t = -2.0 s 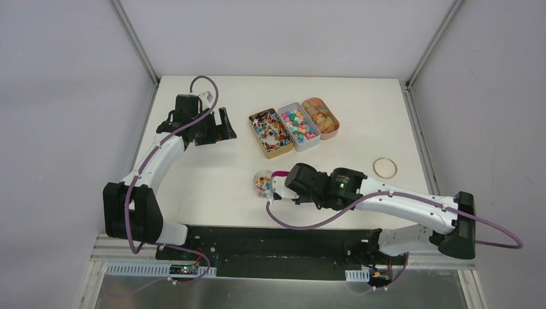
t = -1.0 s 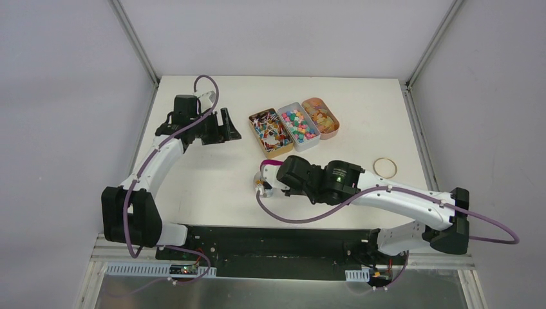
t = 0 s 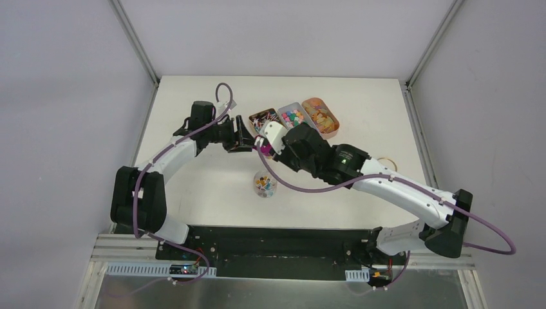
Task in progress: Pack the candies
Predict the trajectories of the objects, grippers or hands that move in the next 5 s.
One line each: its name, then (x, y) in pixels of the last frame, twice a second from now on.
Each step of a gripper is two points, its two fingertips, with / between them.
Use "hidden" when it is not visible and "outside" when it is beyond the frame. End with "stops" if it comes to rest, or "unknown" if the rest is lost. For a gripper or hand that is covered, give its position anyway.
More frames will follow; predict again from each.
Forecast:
magenta scoop: (271, 150) (273, 136) (280, 134) (278, 137) (277, 138) (274, 137) (272, 136) (273, 137) (275, 139) (275, 137) (277, 134)
robot's left gripper: (252, 147)/(259, 144) (243, 132)/(256, 127) (219, 125)/(241, 121) (211, 118)/(230, 110) (225, 106)/(238, 97) (239, 112)/(248, 105) (244, 118)/(250, 112) (247, 118)/(252, 113) (247, 118)/(253, 112) (240, 115)/(247, 106) (234, 109)/(246, 98)
robot's right gripper: (283, 154)/(286, 148) (287, 143)/(291, 138) (289, 135)/(293, 131) (285, 139)/(289, 135) (283, 139)/(287, 136) (281, 139)/(285, 135) (278, 137)/(282, 133) (278, 140)/(281, 136) (280, 145)/(284, 142) (284, 145)/(288, 142) (290, 146)/(295, 143)

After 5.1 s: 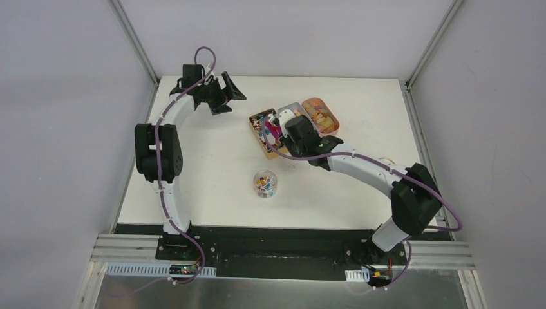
magenta scoop: (278, 133) (279, 134) (278, 160) (281, 180) (285, 181) (287, 178) (287, 174) (276, 159) (267, 154) (273, 149) (279, 143)
robot's left gripper: (232, 108)/(246, 96) (222, 119)/(239, 110) (213, 138)/(232, 132) (211, 141)/(231, 135) (210, 141)/(230, 135) (208, 142)/(229, 135) (210, 142)/(230, 136) (235, 148)/(248, 143) (251, 150)/(261, 147) (254, 149)/(263, 145) (249, 142)/(262, 138)
robot's right gripper: (291, 147)/(296, 144) (301, 153)/(305, 149) (304, 175)/(307, 169) (312, 188)/(313, 182) (313, 189)/(313, 183) (314, 186)/(314, 180) (316, 184)/(315, 177) (303, 172)/(304, 166) (292, 165)/(294, 159) (291, 157)/(294, 151) (295, 151)/(299, 147)

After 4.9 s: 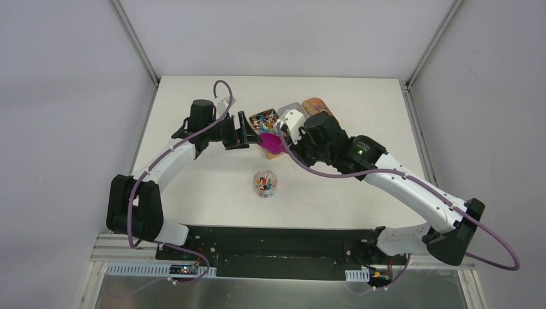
magenta scoop: (276, 145) (297, 131) (307, 129) (308, 130) (304, 131) (304, 132) (304, 132) (304, 128) (304, 117) (300, 117) (285, 147)
robot's left gripper: (250, 144)/(262, 140) (237, 136)/(255, 135) (229, 138)/(249, 138) (228, 138)/(249, 138) (227, 137)/(248, 137) (226, 137)/(247, 137) (225, 137)/(246, 136) (225, 136)/(246, 136) (222, 134)/(244, 134) (215, 133)/(238, 132) (209, 132)/(233, 130)
robot's right gripper: (294, 153)/(298, 148) (313, 140)/(318, 136) (320, 132)/(325, 129) (315, 134)/(320, 130) (309, 134)/(313, 131) (309, 140)/(313, 137) (312, 141)/(316, 138) (313, 141)/(318, 138) (316, 135)/(320, 132) (320, 136)/(324, 132) (312, 163)/(314, 157)

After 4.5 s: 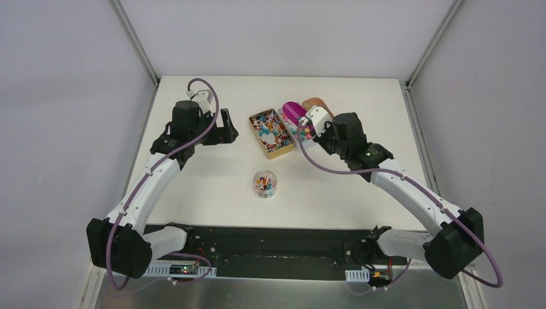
magenta scoop: (299, 117) (284, 149) (277, 169) (281, 174) (282, 174) (282, 174) (271, 160) (262, 150) (261, 144) (265, 145) (278, 139)
robot's left gripper: (214, 133)/(237, 132) (209, 132)/(233, 130) (208, 132)/(232, 130) (208, 132)/(232, 130) (208, 132)/(232, 130) (209, 132)/(232, 131) (223, 133)/(243, 134) (234, 134)/(250, 137) stops
robot's right gripper: (320, 137)/(324, 133) (311, 165)/(313, 159) (310, 177)/(311, 171) (310, 179)/(309, 173) (311, 179)/(310, 173) (310, 178)/(309, 172) (303, 166)/(304, 160) (294, 160)/(296, 154) (291, 155)/(293, 149) (287, 155)/(290, 149) (288, 148)/(292, 143)

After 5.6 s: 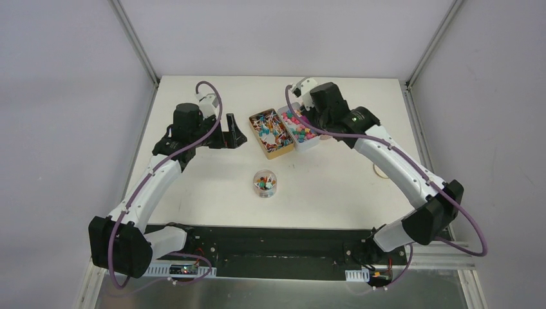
magenta scoop: (312, 118) (311, 128) (309, 132) (304, 132) (302, 133) (300, 131) (299, 131) (300, 131) (299, 130) stops
robot's left gripper: (226, 137)/(247, 138) (224, 137)/(245, 137) (224, 137)/(245, 137) (223, 136)/(244, 137) (223, 136)/(244, 137) (217, 134)/(239, 133) (229, 98)/(238, 93) (257, 95)/(260, 93) (273, 106)/(275, 103) stops
robot's right gripper: (316, 123)/(321, 119) (313, 126)/(317, 122) (307, 130)/(311, 127) (304, 133)/(308, 130) (307, 142)/(311, 138) (305, 139)/(309, 136) (305, 139)/(309, 136) (305, 139)/(309, 136) (305, 138)/(309, 135) stops

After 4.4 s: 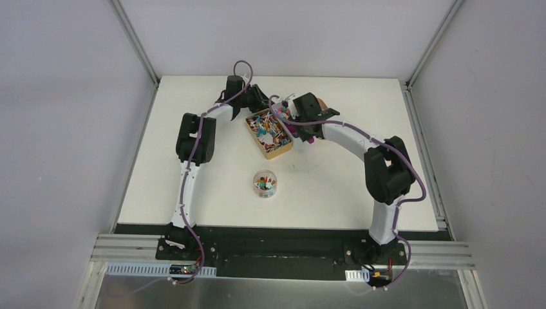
magenta scoop: (297, 129) (296, 128) (296, 126) (299, 124) (303, 121) (294, 129) (283, 141) (279, 160) (282, 174) (285, 179) (285, 180)
robot's left gripper: (275, 106)/(276, 104) (276, 104)/(277, 102) (279, 102)/(280, 100) (282, 102)/(284, 100) (284, 97)/(286, 94) (265, 95)/(269, 91) (236, 93)/(252, 84) (218, 117)/(238, 111) (205, 146)/(228, 141) (201, 144)/(224, 139) (201, 144)/(224, 139)
robot's right gripper: (302, 135)/(306, 132) (302, 135)/(306, 132) (303, 135)/(307, 132) (309, 136)/(313, 133) (314, 134)/(318, 131) (316, 137)/(321, 134) (304, 153)/(307, 148) (304, 173)/(306, 167) (311, 185)/(312, 179) stops

